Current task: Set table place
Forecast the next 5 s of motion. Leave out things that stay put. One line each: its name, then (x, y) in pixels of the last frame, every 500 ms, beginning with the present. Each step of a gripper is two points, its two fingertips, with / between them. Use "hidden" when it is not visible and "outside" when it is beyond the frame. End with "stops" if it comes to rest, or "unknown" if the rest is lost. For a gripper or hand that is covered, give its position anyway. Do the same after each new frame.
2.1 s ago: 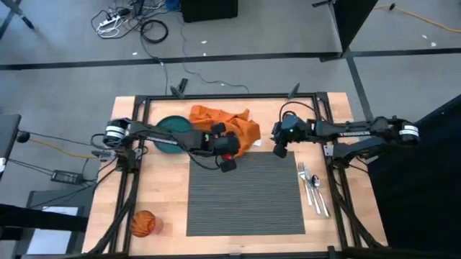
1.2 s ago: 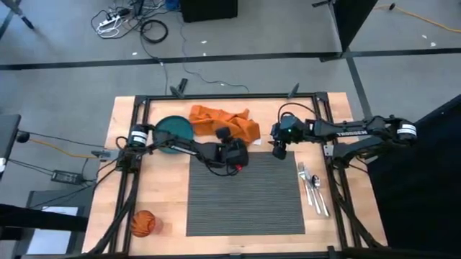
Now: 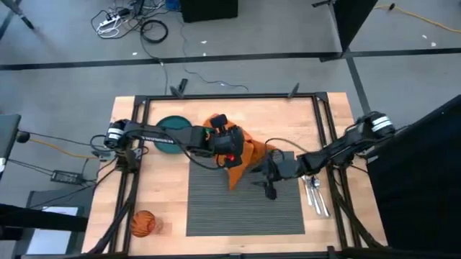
orange cloth napkin: (236, 147) (236, 147) (236, 147) (236, 147) (236, 147) (238, 147) (241, 148) (241, 156) (241, 163) stops
left gripper: (237, 151)/(236, 148) (237, 151)/(236, 148) (237, 151)/(236, 148) (237, 151)/(236, 148) (237, 151)/(236, 148) (234, 150)/(232, 147) (228, 153)/(227, 150) (231, 175)/(230, 172) (230, 195)/(228, 190) (217, 198)/(214, 190) (215, 198)/(213, 189)
right gripper: (251, 183)/(250, 171) (236, 188)/(240, 176) (233, 189)/(241, 175) (232, 189)/(238, 180) (232, 187)/(235, 184) (242, 177)/(244, 175) (264, 166)/(265, 163) (274, 182)/(275, 179) (281, 194)/(282, 192) stops

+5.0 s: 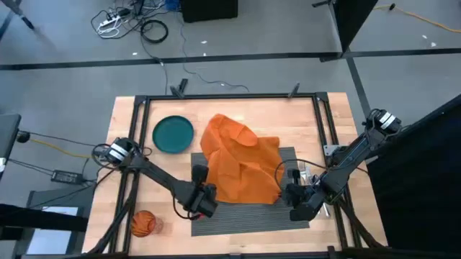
orange cloth napkin: (241, 163) (241, 163) (241, 164) (243, 161) (250, 146) (253, 127) (252, 111) (246, 108) (244, 107) (240, 122) (237, 150)
left gripper: (215, 198)/(213, 189) (214, 194)/(212, 191) (214, 190)/(212, 187) (201, 169)/(199, 166) (192, 145)/(191, 143) (186, 116)/(184, 113) (182, 98)/(181, 95) (183, 95)/(181, 92) (183, 93)/(182, 90) (188, 116)/(186, 113) (189, 167)/(188, 165)
right gripper: (279, 196)/(279, 193) (278, 196)/(279, 193) (279, 190)/(280, 187) (288, 156)/(289, 153) (294, 124)/(295, 121) (297, 99)/(299, 96) (302, 81)/(303, 78) (295, 79)/(297, 77) (294, 79)/(295, 76) (292, 111)/(292, 109) (289, 157)/(289, 154)

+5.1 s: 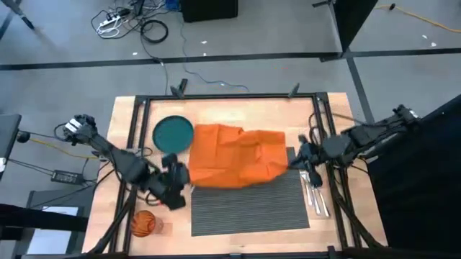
orange cloth napkin: (236, 157) (239, 170) (242, 182) (247, 189) stops
left gripper: (189, 179)/(188, 176) (193, 201)/(192, 198) (196, 219)/(195, 214) (198, 217)/(197, 204) (210, 207)/(209, 196) (210, 204)/(209, 200) stops
right gripper: (288, 167)/(289, 164) (290, 189)/(291, 186) (292, 207)/(293, 202) (292, 203)/(293, 192) (280, 187)/(280, 178) (279, 141)/(280, 138) (275, 149)/(276, 146) (276, 155)/(277, 152) (282, 141)/(282, 138) (273, 153)/(274, 150) (278, 150)/(278, 146)

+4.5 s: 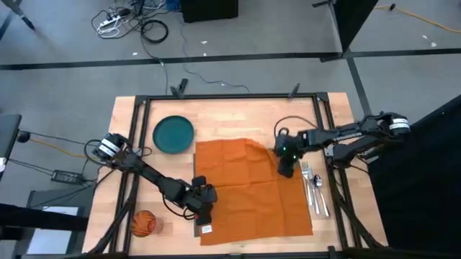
left gripper: (211, 204)/(210, 200) (211, 204)/(210, 200) (212, 204)/(210, 200) (212, 204)/(211, 200) (218, 202)/(216, 199) (237, 185)/(236, 181) (237, 186)/(236, 182) (237, 186)/(236, 183) (237, 187)/(236, 183) (238, 188)/(236, 184) (232, 185)/(231, 182)
right gripper: (273, 153)/(274, 150) (278, 150)/(278, 146) (282, 146)/(283, 143) (275, 149)/(276, 146) (269, 163)/(270, 160) (272, 164)/(273, 158) (274, 161)/(275, 156) (276, 158)/(278, 154) (278, 152)/(280, 148) (277, 140)/(279, 137) (277, 145)/(278, 142)

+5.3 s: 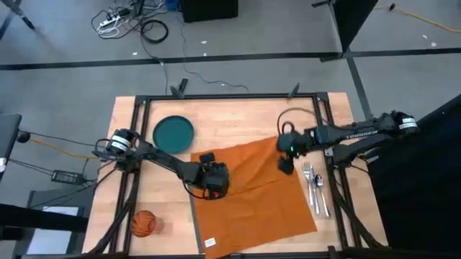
orange cloth napkin: (251, 196) (248, 194) (247, 194) (245, 192) stops
gray striped placemat: (251, 199) (248, 197) (247, 197) (244, 196) stops
left gripper: (223, 181)/(221, 177) (220, 174)/(218, 170) (215, 189)/(214, 185) (210, 193)/(208, 189) (211, 198)/(210, 194) (220, 215)/(218, 206) (207, 235)/(205, 225) (200, 243)/(198, 235) (200, 240)/(199, 237) (200, 240)/(199, 237) (201, 237)/(200, 234)
right gripper: (278, 151)/(279, 147) (283, 181)/(284, 178) (279, 179)/(280, 176) (279, 179)/(280, 176) (285, 185)/(285, 181) (287, 225)/(281, 214) (287, 236)/(282, 227) (286, 240)/(282, 232) (286, 238)/(284, 235) (287, 239)/(286, 237) (289, 235)/(288, 232)

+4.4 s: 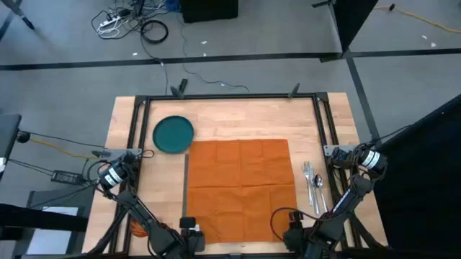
orange cloth napkin: (241, 191) (243, 191) (244, 191) (245, 187) (244, 179) (244, 171) (243, 168) stops
left gripper: (200, 240)/(199, 237) (201, 237)/(200, 234) (202, 234)/(200, 231) (204, 221)/(202, 218) (207, 193)/(205, 190) (210, 165)/(208, 162) (209, 155)/(207, 153) (207, 151)/(205, 149) (209, 151)/(204, 148) (211, 166)/(205, 160) (204, 176)/(201, 172)
right gripper: (287, 240)/(285, 237) (289, 236)/(287, 233) (291, 232)/(289, 229) (290, 218)/(289, 215) (284, 188)/(284, 186) (279, 159)/(280, 156) (276, 149)/(278, 146) (274, 144)/(276, 142) (273, 144)/(277, 141) (277, 150)/(282, 143) (279, 172)/(281, 162)

